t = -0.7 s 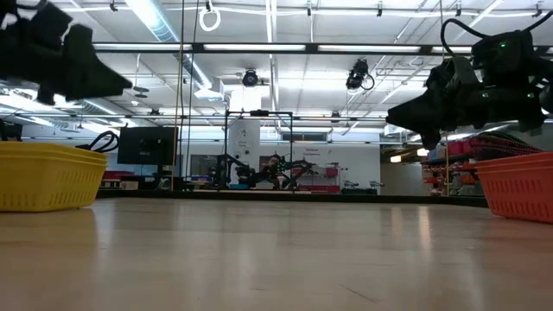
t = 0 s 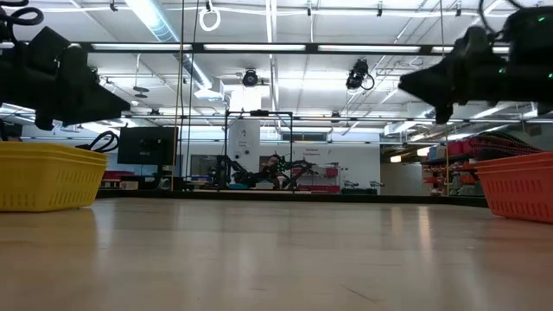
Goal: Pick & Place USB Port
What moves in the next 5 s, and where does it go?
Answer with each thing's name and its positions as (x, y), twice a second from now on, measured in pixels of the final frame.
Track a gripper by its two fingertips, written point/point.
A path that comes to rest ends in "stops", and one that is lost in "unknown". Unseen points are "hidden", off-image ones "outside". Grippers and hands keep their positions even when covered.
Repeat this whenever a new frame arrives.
yellow plastic basket: (47, 176) (43, 176) (39, 175) stops
black coiled cable: (97, 145) (87, 143) (77, 140) (67, 137) stops
robot's left gripper: (122, 112)/(129, 105) (122, 113)/(130, 107) (113, 148)/(120, 142) (104, 155)/(111, 144) (116, 118)/(122, 98) (126, 114)/(134, 96) (125, 117)/(134, 100) (125, 117)/(134, 100) (133, 96)/(139, 91) (144, 79)/(142, 74) (148, 92)/(142, 88)
robot's right gripper: (398, 82)/(397, 89) outside outside outside outside (447, 11)/(441, 20) (439, 31)/(433, 39) (428, 47)/(427, 55) (425, 96)/(422, 101) stops

